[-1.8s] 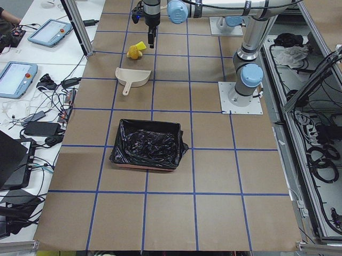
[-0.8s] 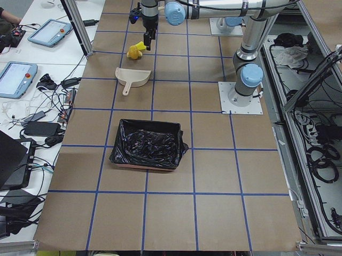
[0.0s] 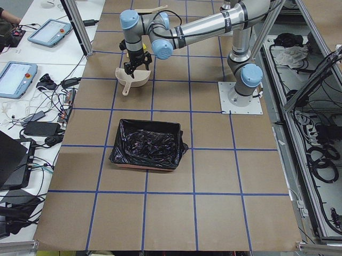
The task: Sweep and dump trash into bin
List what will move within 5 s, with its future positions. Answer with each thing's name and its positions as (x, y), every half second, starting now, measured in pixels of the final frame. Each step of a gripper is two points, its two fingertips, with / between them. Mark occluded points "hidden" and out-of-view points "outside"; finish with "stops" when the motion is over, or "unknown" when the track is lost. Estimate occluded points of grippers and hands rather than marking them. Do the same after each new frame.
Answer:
hand brush with black bristles: (149, 12) (149, 12) (149, 12) (149, 12) (149, 12) (149, 12) (147, 11) (146, 10) (145, 13) (145, 21) (145, 27)
robot's left gripper: (134, 78)/(147, 70) (125, 79)/(140, 78) (118, 80)/(133, 81) (119, 82)/(134, 82) (122, 85)/(136, 86) (121, 86)/(136, 86) (120, 85)/(134, 86) (122, 88)/(136, 88) (123, 88)/(136, 89) (124, 87)/(136, 88) (127, 88)/(136, 88)
robot's right gripper: outside (157, 2)/outside (160, 9)/(161, 3) (163, 11)/(163, 6) (164, 11)/(164, 8) (165, 12)/(165, 9) (165, 11)/(165, 9) (164, 9)/(164, 8) (162, 11)/(162, 8) (162, 20)/(162, 17) (165, 31)/(165, 29)

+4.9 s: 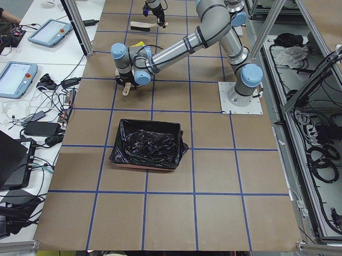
hand brush with black bristles: (145, 26) (145, 31) (145, 36) (145, 40) (143, 44) hidden hidden hidden hidden hidden hidden
robot's right gripper: (164, 28)/(165, 25) (166, 36)/(166, 33) (166, 39)/(166, 37) (163, 45)/(164, 42) (163, 49)/(164, 46) (163, 52)/(164, 50) (161, 56)/(162, 53) (160, 58)/(161, 56) (157, 64)/(158, 61) (158, 67)/(158, 65) (160, 72)/(161, 70)

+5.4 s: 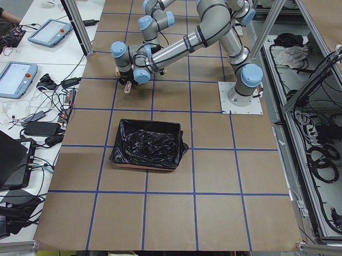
beige dustpan: (133, 77) (133, 77) (133, 77) (132, 77) (132, 76) (131, 76) (129, 79) (126, 82) (124, 84) (133, 98) (143, 113)
hand brush with black bristles: (146, 67) hidden hidden hidden hidden (138, 34) (139, 26) (140, 17) (141, 9) (144, 10) (146, 11)
orange-yellow toy potato: (121, 71) (121, 71) (121, 71) (121, 71) (120, 71) (120, 71) (117, 75) (115, 79) (113, 82) (122, 97) (131, 113)
pale toy croissant: hidden hidden hidden hidden hidden hidden hidden hidden (113, 81) (121, 95) (131, 109)
robot's left gripper: (131, 87)/(132, 87) (131, 87)/(132, 87) (131, 88)/(132, 88) (131, 87)/(132, 87) (131, 87)/(132, 87) (130, 86)/(132, 86) (129, 90)/(131, 89) (128, 90)/(130, 90) (128, 96)/(129, 96) (132, 113)/(134, 112) (144, 127)/(146, 126)
robot's right gripper: (162, 75)/(163, 73) (163, 74)/(164, 72) (164, 66)/(165, 63) (164, 60)/(165, 57) (163, 57)/(163, 54) (160, 39)/(161, 36) (159, 22)/(160, 20) (159, 11)/(160, 9) (159, 8)/(159, 6) (161, 6)/(161, 4) (164, 8)/(164, 6)

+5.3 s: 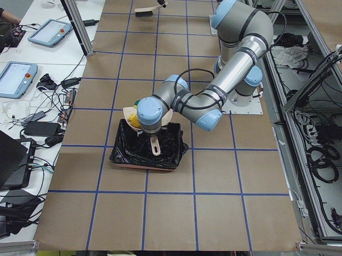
beige dustpan: (149, 122) (154, 132) (160, 142) (164, 147) (168, 148) (170, 148) (171, 148) (172, 148) (172, 148) (170, 147) (169, 146)
yellow sponge: (141, 106) hidden hidden hidden hidden hidden hidden (171, 137) (170, 136) (168, 135) (167, 134)
orange-yellow toy potato: (136, 121) (142, 132) (147, 142) (151, 148) (154, 149) (156, 150) (156, 149) (156, 149) (155, 148) (153, 146) (152, 145)
pale toy croissant: (136, 117) (141, 128) (147, 139) hidden hidden hidden hidden hidden hidden hidden hidden
robot's left gripper: (152, 137)/(154, 136) (164, 152)/(166, 152) (166, 161)/(168, 160) (168, 164)/(170, 163) (171, 165)/(173, 165) (173, 165)/(175, 164) (175, 165)/(177, 165) (175, 165)/(177, 164) (174, 164)/(176, 163) (173, 161)/(175, 161) (170, 159)/(172, 159)

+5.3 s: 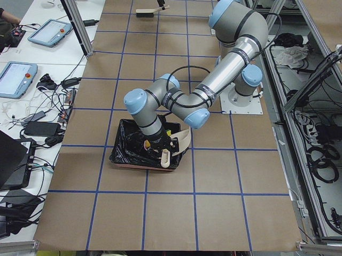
beige dustpan: (168, 146) (167, 146) (165, 146) (163, 145) (160, 143) (156, 141) (155, 140) (153, 136) (148, 124) (145, 103) (141, 83)
yellow sponge: (166, 134) (165, 135) (164, 136) hidden hidden hidden hidden (164, 143) stops
orange-yellow toy potato: (151, 144) (150, 143) (149, 142) (148, 140) (146, 138) (143, 134) (143, 133) (141, 133) (137, 134) stops
robot's left gripper: (170, 159)/(172, 159) (171, 159)/(173, 158) (166, 158)/(168, 157) (162, 155)/(164, 154) (160, 154)/(162, 154) (154, 150)/(156, 149) (153, 149)/(156, 148) (152, 147)/(154, 147) (150, 137)/(152, 137) (145, 110)/(147, 110) (137, 79)/(139, 79)
robot's right gripper: (164, 11)/(164, 6) outside outside outside outside stops

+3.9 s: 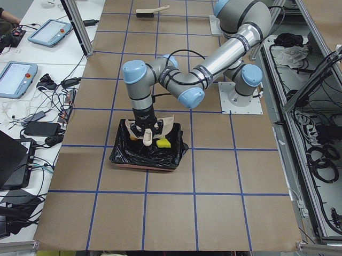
beige dustpan: (149, 129) (146, 108) (142, 88) (139, 67) (137, 70) (135, 73) (135, 74) (135, 75) (135, 77) stops
robot's left gripper: (150, 142)/(152, 141) (147, 118)/(149, 117) (138, 85)/(140, 85) (134, 75)/(135, 75) (131, 81)/(132, 81) (133, 83)/(135, 83) (133, 84)/(135, 84) (132, 85)/(133, 85) (132, 87)/(133, 87) (128, 88)/(137, 87) (121, 78)/(135, 77)

